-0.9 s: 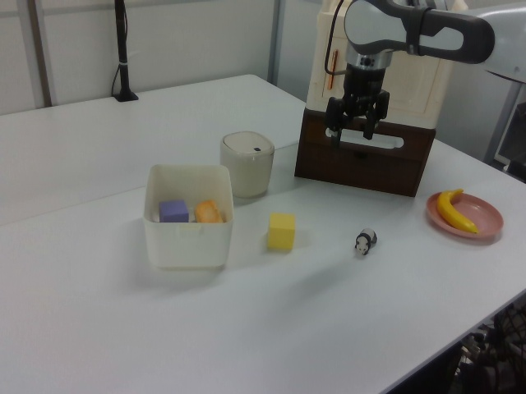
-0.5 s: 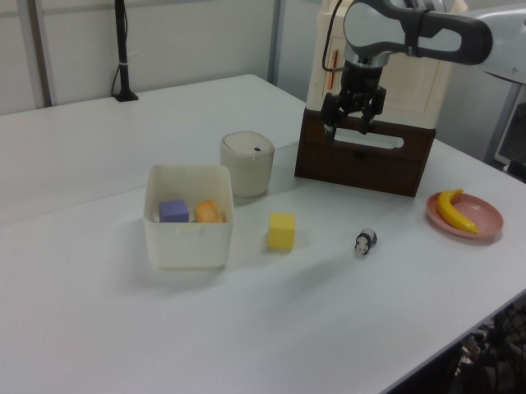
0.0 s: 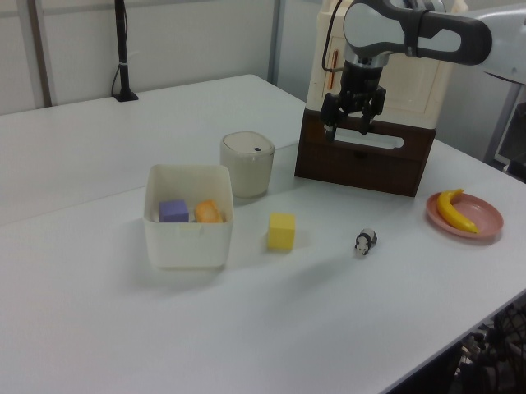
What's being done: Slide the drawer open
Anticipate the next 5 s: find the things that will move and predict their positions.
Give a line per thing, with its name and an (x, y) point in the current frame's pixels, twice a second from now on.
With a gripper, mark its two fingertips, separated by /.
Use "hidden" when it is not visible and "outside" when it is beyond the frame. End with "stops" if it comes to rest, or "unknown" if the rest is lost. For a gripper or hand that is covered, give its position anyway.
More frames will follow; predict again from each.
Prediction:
dark brown drawer with white handle: (366, 136) (366, 136) (366, 136) (366, 136) (366, 136) (366, 136) (366, 136) (366, 137) (365, 140) (361, 149) (361, 151)
gripper: (361, 133)/(331, 139) (359, 137)/(331, 143) (354, 137)/(335, 146) (362, 131)/(352, 148) (361, 143)/(351, 160) (362, 145)/(352, 162) (365, 126)/(353, 143) (364, 138)/(353, 155) (361, 151)/(353, 168) (354, 160)/(348, 176) (337, 159)/(332, 175)

